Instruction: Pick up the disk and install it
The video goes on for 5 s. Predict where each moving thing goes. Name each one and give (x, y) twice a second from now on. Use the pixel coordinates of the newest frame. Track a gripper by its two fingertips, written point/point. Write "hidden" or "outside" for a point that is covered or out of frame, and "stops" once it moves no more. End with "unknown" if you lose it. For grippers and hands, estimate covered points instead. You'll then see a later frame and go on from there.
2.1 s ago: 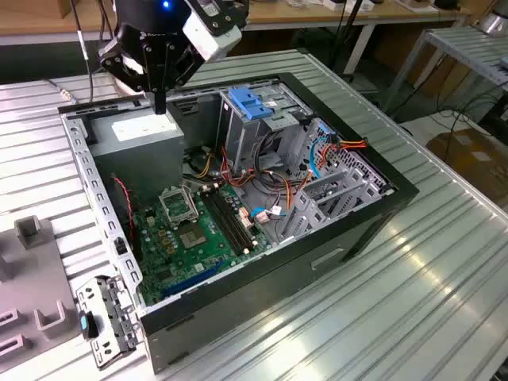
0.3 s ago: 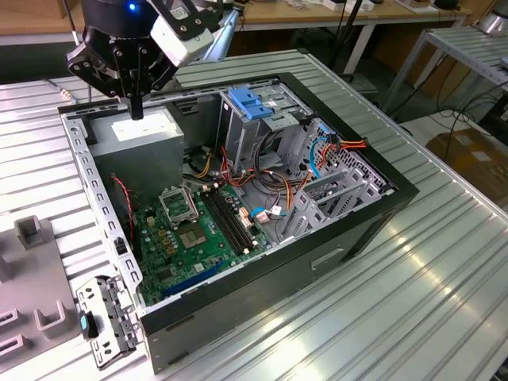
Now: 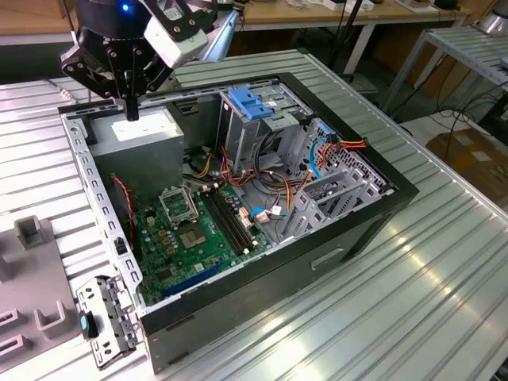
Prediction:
gripper: (133, 119)/(132, 119) (128, 120)/(128, 120) (122, 122)/(122, 122) (117, 123)/(116, 123) (111, 125)/(110, 125) (102, 127)/(101, 127) (91, 130)/(91, 130) (82, 133)/(82, 133) (74, 135)/(74, 135) (66, 137)/(65, 137) (59, 139)/(58, 139)

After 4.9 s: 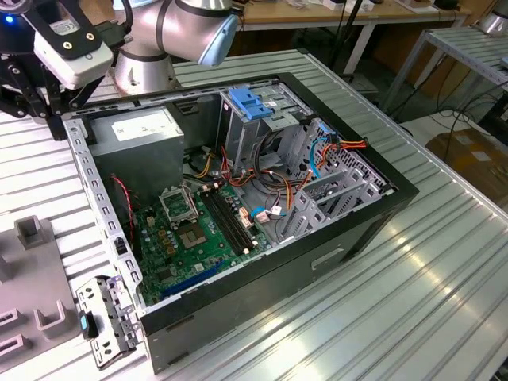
gripper: (60, 139)/(59, 139) (52, 141)/(52, 141) (48, 142)/(48, 142) (48, 142)/(47, 142) (47, 138)/(46, 138) (43, 135)/(43, 136) (41, 136)/(41, 136) (39, 136)/(39, 136) (32, 139)/(32, 139) (23, 143)/(22, 143) (10, 144)/(10, 144)

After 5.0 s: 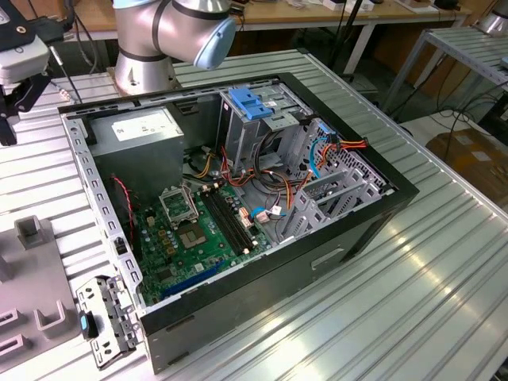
gripper: (10, 144)/(10, 144) outside outside outside outside outside outside outside outside stops

